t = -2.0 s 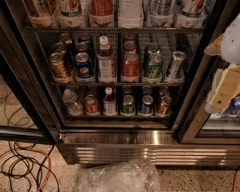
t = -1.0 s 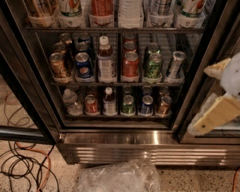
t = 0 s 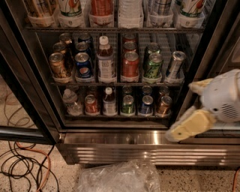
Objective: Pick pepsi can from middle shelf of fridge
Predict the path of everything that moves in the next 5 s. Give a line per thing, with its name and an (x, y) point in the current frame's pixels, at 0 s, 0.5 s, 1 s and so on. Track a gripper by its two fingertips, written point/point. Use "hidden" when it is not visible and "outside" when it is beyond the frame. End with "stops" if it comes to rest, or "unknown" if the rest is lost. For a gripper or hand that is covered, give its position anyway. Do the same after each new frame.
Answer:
robot gripper: (168, 136)/(189, 86) (155, 133)/(185, 88) (132, 141)/(178, 109) (128, 141)/(174, 112) (116, 143)/(164, 114) (103, 145)/(152, 115) (98, 141)/(149, 112) (88, 134)/(137, 108) (78, 128)/(127, 105) (71, 124)/(119, 103) (67, 122)/(115, 102)

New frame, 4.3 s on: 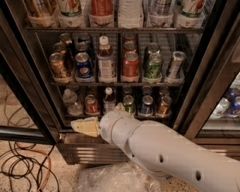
robot gripper: (72, 124)/(120, 104) (68, 123)/(116, 103) (65, 121)/(113, 102) (61, 119)/(107, 100) (62, 114)/(108, 97) (61, 110)/(107, 91) (58, 98)/(105, 76) (57, 84)/(99, 61) (66, 75)/(87, 63) (59, 80)/(94, 59) (56, 80)/(97, 55)

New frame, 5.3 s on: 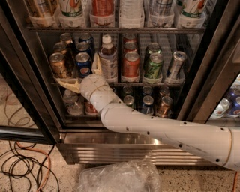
blue Pepsi can: (84, 67) (84, 67) (84, 67) (82, 66) (82, 66) (82, 66) (80, 66) (74, 65) (63, 59) (53, 54) (56, 46)
gold soda can: (60, 67) (60, 67) (60, 67) (60, 66) (61, 63) (63, 62) (63, 62) (63, 62) (63, 63) (62, 64) (62, 65)
robot gripper: (56, 79)/(96, 54) (57, 78)/(95, 55) (59, 78)/(94, 56) (59, 73)/(91, 52) (61, 69)/(90, 51) (68, 65)/(88, 52) (68, 64)/(85, 53) (62, 64)/(78, 51) (51, 61)/(65, 44) (41, 58)/(54, 38) (43, 52)/(55, 30)

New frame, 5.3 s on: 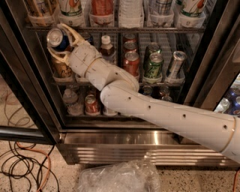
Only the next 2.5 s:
blue Pepsi can: (61, 41) (59, 59) (57, 67) (58, 72) (63, 85) (93, 100)
robot gripper: (48, 47)/(60, 25) (46, 67)/(58, 43) (44, 75)/(55, 51) (43, 80)/(55, 57) (45, 91)/(60, 68) (75, 103)/(93, 83)

